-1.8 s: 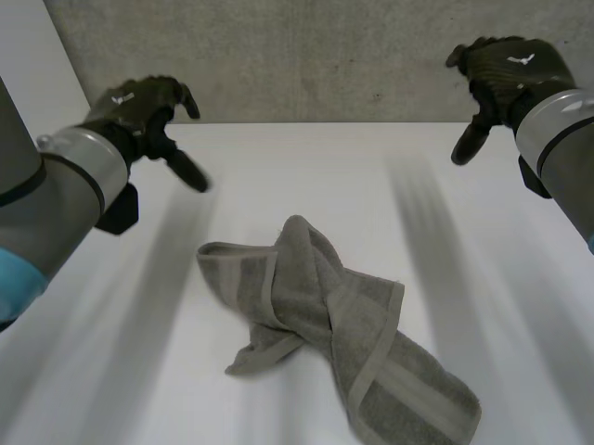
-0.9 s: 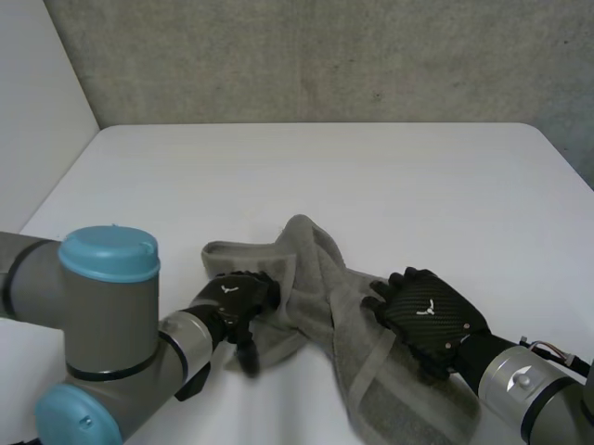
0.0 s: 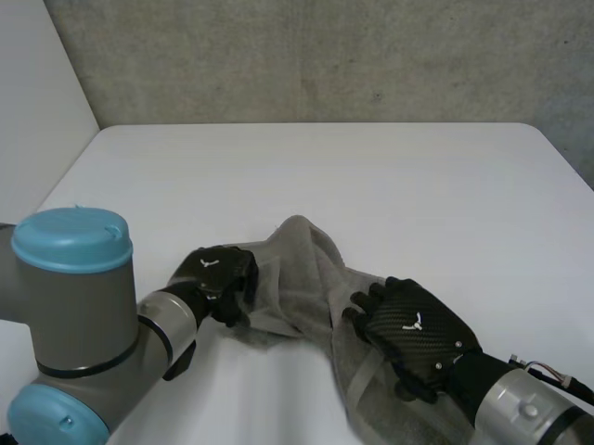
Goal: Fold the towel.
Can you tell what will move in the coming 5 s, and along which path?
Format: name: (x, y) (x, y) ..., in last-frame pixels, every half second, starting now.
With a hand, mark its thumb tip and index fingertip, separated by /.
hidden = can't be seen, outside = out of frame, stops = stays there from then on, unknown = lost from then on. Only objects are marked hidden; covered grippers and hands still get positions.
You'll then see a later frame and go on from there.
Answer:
gray towel: (338, 324) (337, 324) (336, 324) (335, 319) (335, 314) (334, 309) (318, 230) (306, 178) (300, 198) (296, 239) (293, 243)
left robot hand: (242, 326)/(251, 302) (217, 305)/(226, 282) (239, 363)/(253, 310) (242, 368)/(255, 317) (240, 361)/(252, 319) (239, 353)/(249, 322) (208, 201)/(222, 179) (166, 132)/(180, 112) (135, 207)/(144, 185) (140, 271)/(146, 249) (133, 279)/(140, 251)
right robot hand: (402, 394)/(347, 314) (414, 419)/(344, 355) (367, 412)/(324, 374) (376, 377)/(343, 346) (399, 335)/(372, 307) (422, 293)/(400, 267) (418, 171)/(396, 138) (433, 110)/(414, 78) (466, 147)/(451, 128) (475, 179)/(456, 147) (463, 186)/(439, 129)

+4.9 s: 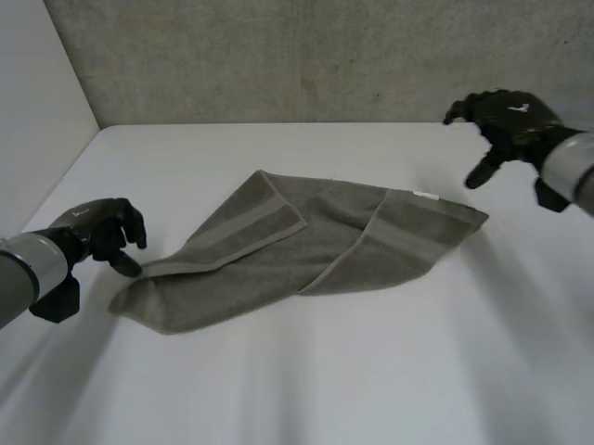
gray towel: (293, 243) (293, 242) (310, 242) (335, 242) (339, 243) (343, 242) (347, 240) stops
left robot hand: (136, 273)/(142, 246) (120, 304)/(132, 270) (113, 322)/(129, 285) (128, 320)/(144, 284) (155, 317)/(174, 284) (171, 306)/(188, 277) (187, 296)/(203, 270) (200, 291)/(216, 268) (204, 309)/(222, 282) (207, 318)/(228, 286) (219, 311)/(238, 286)
right robot hand: (471, 184)/(446, 121) (431, 196)/(410, 160) (430, 198)/(413, 177) (463, 197)/(447, 174) (460, 215)/(440, 192) (460, 216)/(439, 192) (460, 216)/(439, 193) (459, 217)/(438, 193) (458, 219)/(437, 195) (456, 226)/(433, 202) (452, 231)/(431, 207)

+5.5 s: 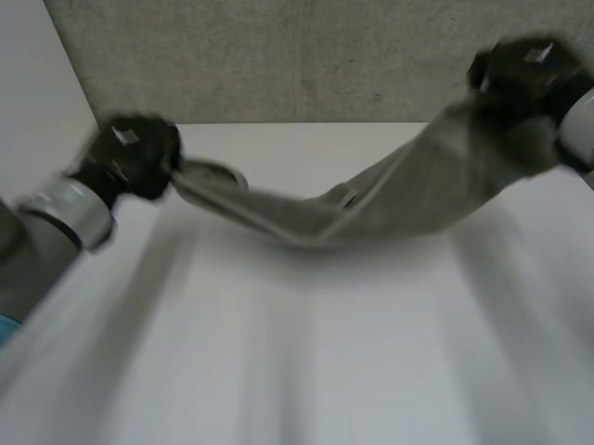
gray towel: (376, 187) (339, 196) (309, 162) (313, 192) (322, 236) (322, 236) (322, 237) (322, 237) (330, 219) (321, 219) (304, 185)
left robot hand: (163, 187)/(175, 167) (140, 151)/(154, 131) (138, 134)/(152, 117) (154, 202)/(167, 187) (171, 260)/(180, 247) (168, 260)/(176, 247) (169, 262)/(177, 249) (171, 264)/(178, 251) (151, 208)/(162, 193) (137, 159)/(152, 142) (128, 121)/(145, 103)
right robot hand: (489, 109)/(474, 82) (486, 106)/(464, 76) (447, 105)/(426, 78) (450, 184)/(422, 155) (459, 254)/(422, 211) (462, 265)/(420, 197) (447, 272)/(401, 214) (439, 286)/(405, 245) (468, 175)/(439, 133) (485, 122)/(460, 90) (497, 91)/(474, 70)

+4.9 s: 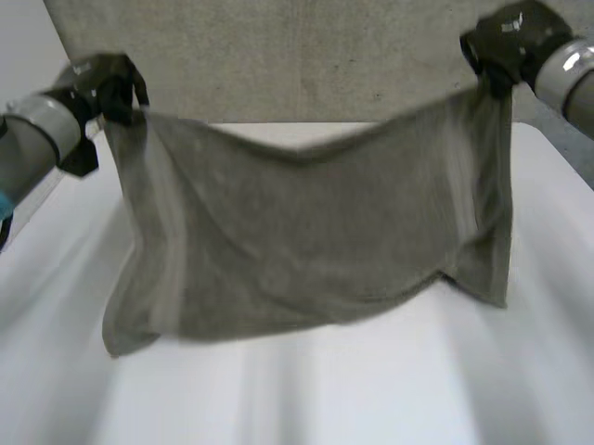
gray towel: (311, 222) (278, 37) (299, 202) (300, 202) (301, 202) (302, 202) (302, 202) (301, 198) (299, 190) (319, 204) (327, 231)
left robot hand: (128, 121)/(145, 103) outside (148, 245)/(157, 230) (148, 237)/(156, 222) (147, 230)/(156, 214) (146, 222)/(155, 207) (146, 222)/(155, 207) (146, 220)/(155, 206) (147, 215)/(156, 200) (130, 187)/(140, 172) (163, 192)/(176, 177)
right robot hand: (497, 91)/(474, 70) outside (459, 238)/(439, 220) (462, 255)/(439, 223) (464, 272)/(438, 227) (467, 288)/(438, 231) (464, 275)/(437, 227) (469, 248)/(447, 213) (485, 201)/(473, 186) (549, 159)/(536, 147) (512, 170)/(498, 154)

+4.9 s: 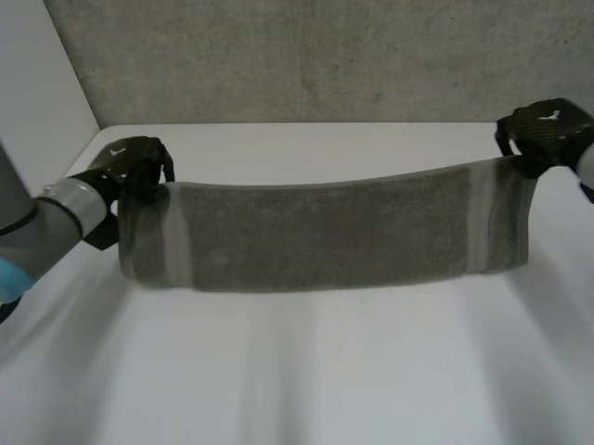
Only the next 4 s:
gray towel: (327, 232) (329, 226) (331, 230) (331, 232) (331, 232) (329, 232) (326, 235) (322, 241) (318, 246)
left robot hand: (158, 194)/(171, 180) (185, 183)/(196, 168) (182, 212)/(191, 164) (175, 253)/(185, 197) (163, 287)/(175, 234) (128, 307)/(142, 250) (143, 299)/(157, 239) (190, 274)/(204, 212) (237, 249)/(251, 184)
right robot hand: (521, 167)/(507, 154) (477, 183)/(464, 157) (480, 200)/(455, 139) (479, 242)/(451, 172) (481, 276)/(452, 212) (481, 267)/(460, 231) (460, 260)/(436, 225) (426, 254)/(390, 204) (391, 248)/(344, 182)

